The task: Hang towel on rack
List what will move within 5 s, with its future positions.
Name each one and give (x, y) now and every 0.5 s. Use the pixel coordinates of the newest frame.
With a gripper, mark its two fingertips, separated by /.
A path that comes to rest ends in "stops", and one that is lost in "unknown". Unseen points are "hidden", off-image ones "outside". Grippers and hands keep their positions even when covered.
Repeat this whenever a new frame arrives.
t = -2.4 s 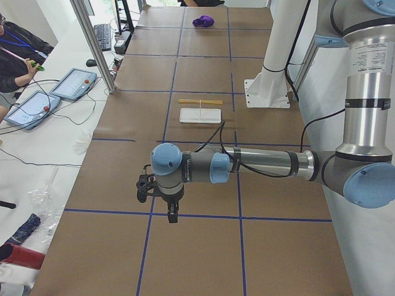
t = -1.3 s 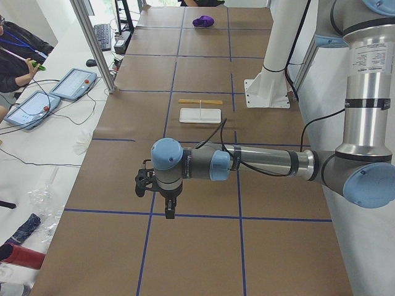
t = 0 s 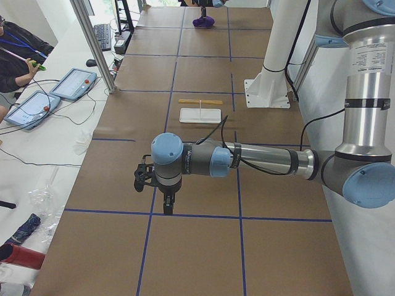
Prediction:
purple towel: (203, 22) (203, 22) (203, 22) (203, 22) (199, 19) (191, 16) (184, 12) (175, 15) (170, 28) (175, 47) (178, 52)
robot's left gripper: (170, 210)/(172, 188) (169, 210)/(171, 187) (169, 210)/(172, 187) (168, 209)/(171, 187) (167, 208)/(170, 186) (164, 205)/(168, 183) (151, 189)/(159, 168) (142, 161)/(148, 141) (141, 133)/(145, 114) (147, 108)/(147, 89) (160, 82)/(155, 64)
robot's right gripper: (204, 23)/(202, 19) (205, 23)/(204, 19) (205, 23)/(204, 21) (204, 22)/(204, 22) (200, 19)/(200, 19) (193, 11)/(193, 11) (182, 1)/(182, 1) outside (166, 13)/(166, 13) (172, 32)/(172, 32) (178, 41)/(178, 41)

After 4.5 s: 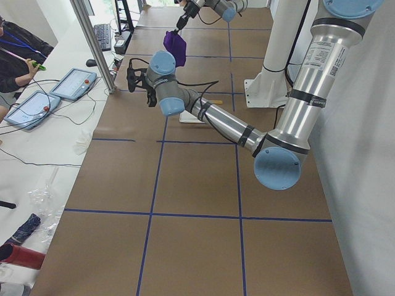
purple towel: (175, 48) (179, 52) (182, 57) (184, 58) (186, 59) (187, 59) (188, 59) stops
robot's left gripper: (148, 105)/(147, 87) (161, 81)/(156, 63) (170, 62)/(163, 45) (172, 57)/(166, 40) (180, 56)/(173, 40) (181, 55)/(175, 39) (181, 54)/(175, 38) (180, 53)/(174, 38) (180, 54)/(174, 40) (181, 54)/(175, 40) (181, 52)/(177, 42)
robot's right gripper: (173, 34)/(173, 34) (178, 41)/(178, 41) (178, 43)/(178, 43) (180, 44)/(180, 44) (184, 42)/(184, 43) (186, 43)/(186, 43) stops

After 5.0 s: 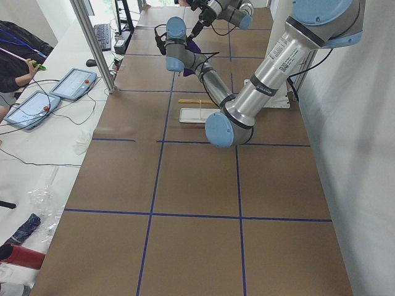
purple towel: (190, 57) (191, 55) (187, 64) (185, 72) (188, 71) (192, 70) (194, 73) (195, 85) (197, 98) (196, 101) (196, 105)
robot's left gripper: (181, 52)/(177, 41) (182, 47)/(181, 47) (182, 47)/(182, 47) (181, 47)/(181, 46) (182, 44)/(181, 43) (186, 44)/(186, 44) (190, 51)/(190, 51) (192, 62)/(192, 62) (192, 79)/(192, 78) (192, 99)/(192, 98) (190, 114)/(190, 114)
robot's right gripper: (188, 41)/(188, 41) (188, 40)/(188, 41) (190, 38)/(190, 41) (197, 30)/(194, 36) (191, 24)/(190, 28) (186, 17)/(186, 17) (187, 17)/(187, 15) (189, 19)/(189, 15) stops

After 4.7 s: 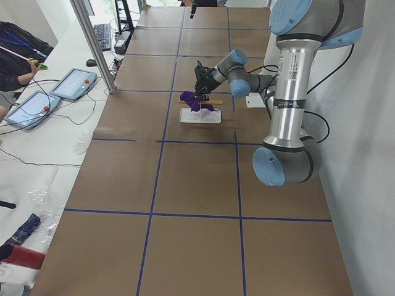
purple towel: (196, 103) (195, 107) (194, 110) stops
robot's left gripper: (191, 106)/(191, 105) (190, 117)/(190, 116) (191, 121)/(189, 112) (185, 122)/(185, 110) (171, 132)/(176, 121) (156, 159)/(165, 147) (155, 198)/(164, 180) (169, 215)/(174, 194) (174, 221)/(177, 199) stops
robot's right gripper: (191, 20)/(192, 16) (191, 20)/(192, 15) (193, 19)/(193, 14) (198, 13)/(196, 7) (200, 11)/(198, 6) (198, 16)/(196, 11) (198, 19)/(196, 14) (198, 15)/(198, 12) (199, 11)/(199, 8) (197, 5)/(198, 1) (198, 2)/outside

